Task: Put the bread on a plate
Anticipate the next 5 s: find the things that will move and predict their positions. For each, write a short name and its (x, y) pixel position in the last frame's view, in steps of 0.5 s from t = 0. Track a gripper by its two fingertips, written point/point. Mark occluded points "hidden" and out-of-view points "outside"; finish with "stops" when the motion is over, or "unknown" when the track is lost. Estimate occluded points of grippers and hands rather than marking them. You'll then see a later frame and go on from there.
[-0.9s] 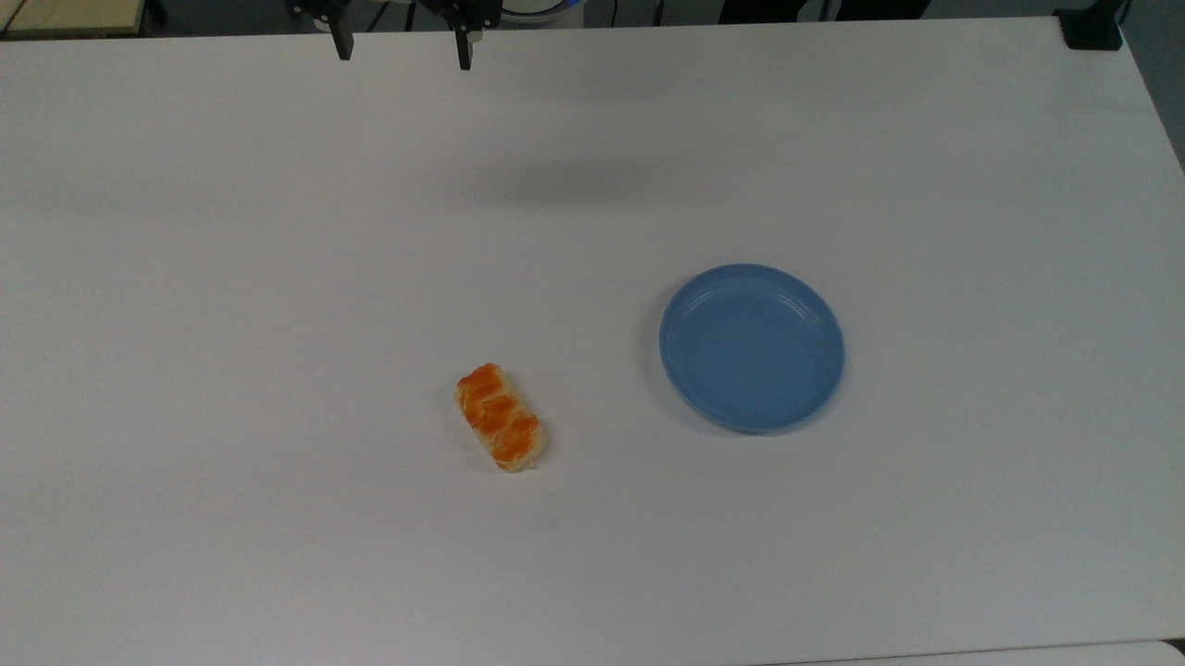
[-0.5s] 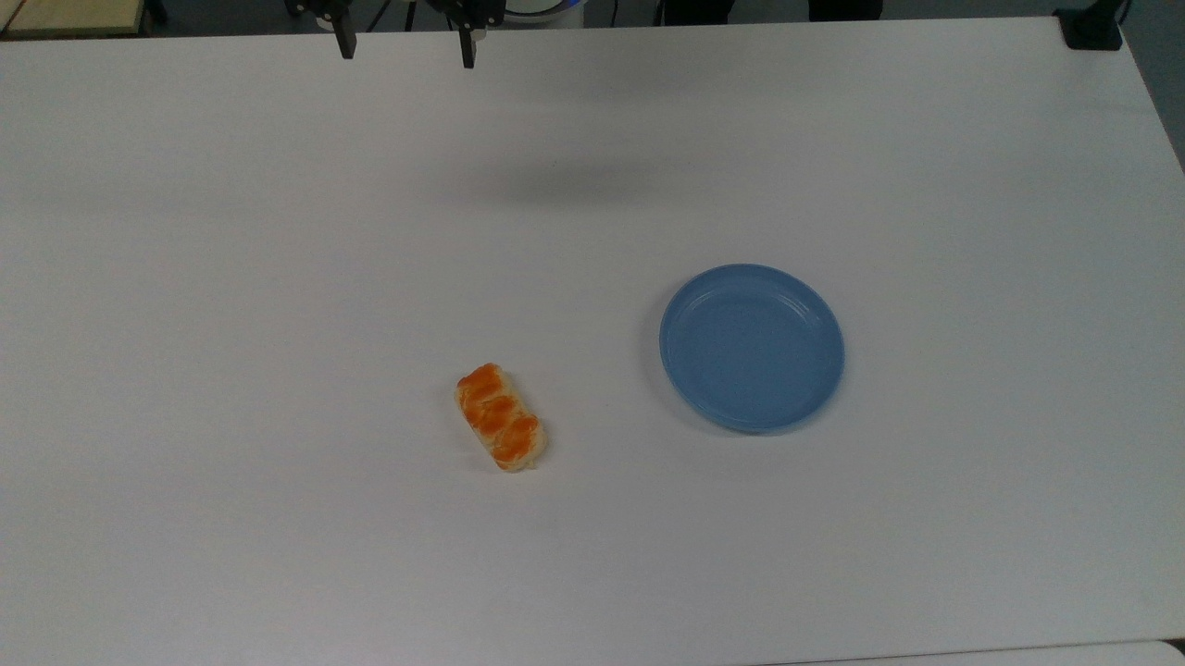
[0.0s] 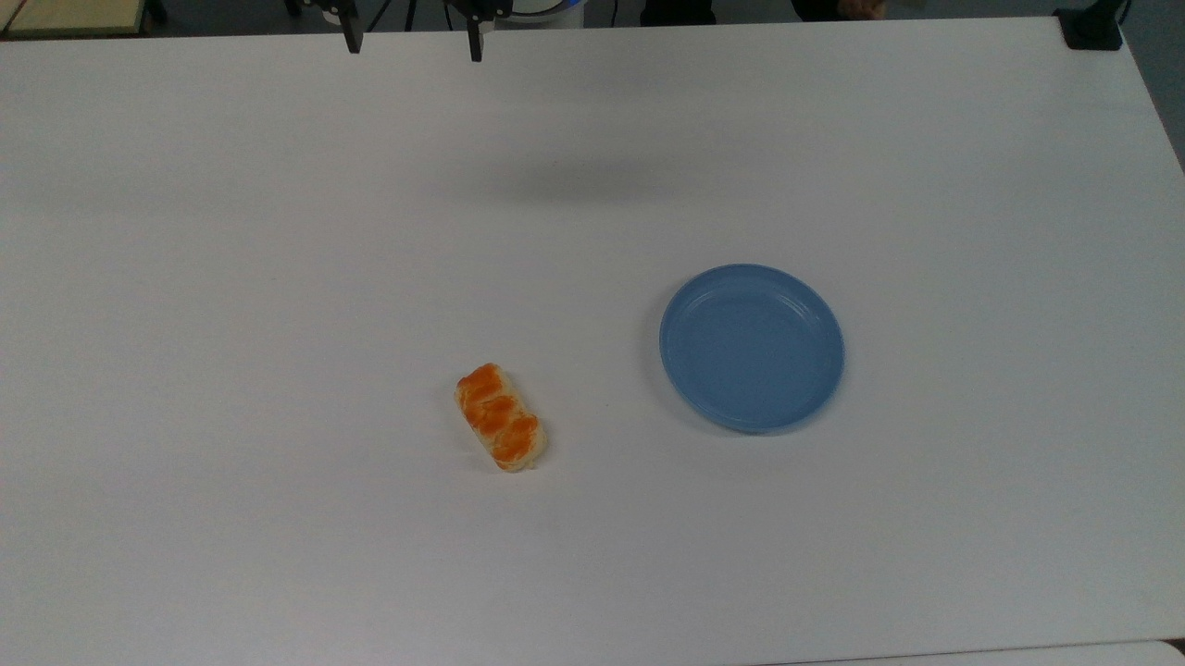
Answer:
golden bread roll: (500, 418) (500, 418) (500, 418) (500, 418) (500, 418) (500, 418) (500, 418) (500, 418) (500, 418) (499, 419) (554, 379)
gripper: (363, 47)/(472, 54) (392, 58)/(500, 63) (396, 66)/(502, 70) (395, 65)/(501, 70) (368, 140)/(472, 145) (350, 260)/(450, 251) (406, 338)/(494, 318) (432, 380)/(514, 358) (451, 415)/(530, 394) (472, 425)/(514, 414) (491, 383)/(533, 374)

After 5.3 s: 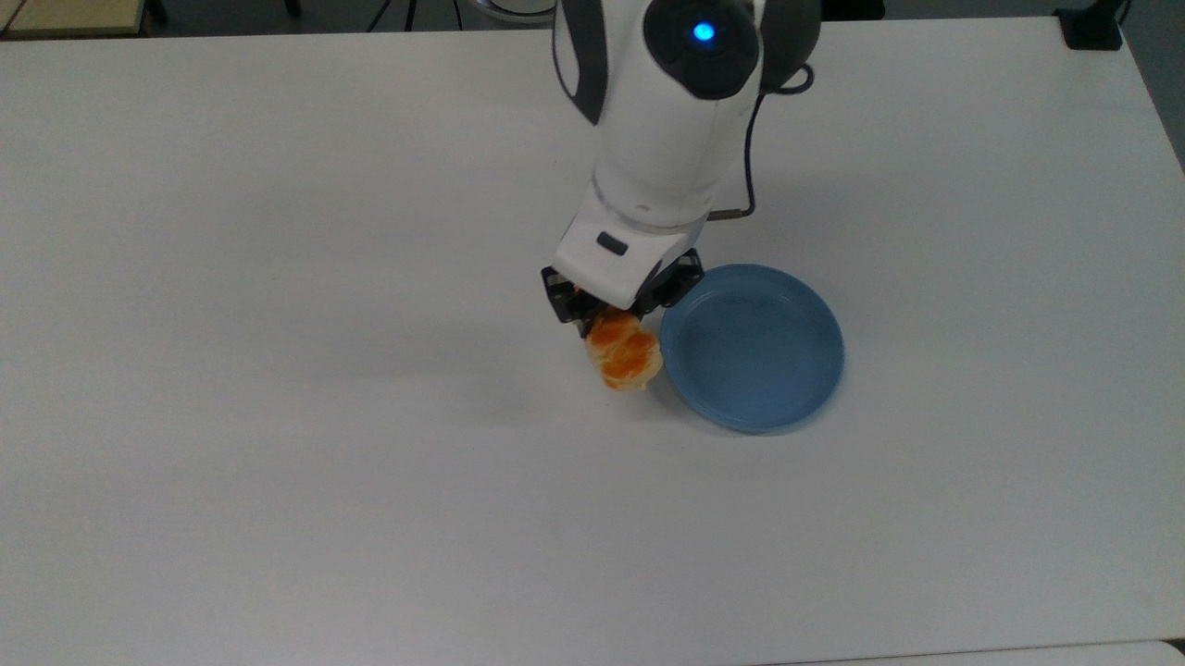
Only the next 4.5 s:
golden bread roll: (613, 335) (712, 263) (768, 274) (758, 320) (750, 337) stops
gripper: (583, 332)/(627, 326) (698, 246)/(743, 246) (745, 268)/(787, 275) (738, 312)/(778, 322) (714, 313)/(789, 338) (643, 238)/(730, 273) outside/(536, 17) outside outside outside

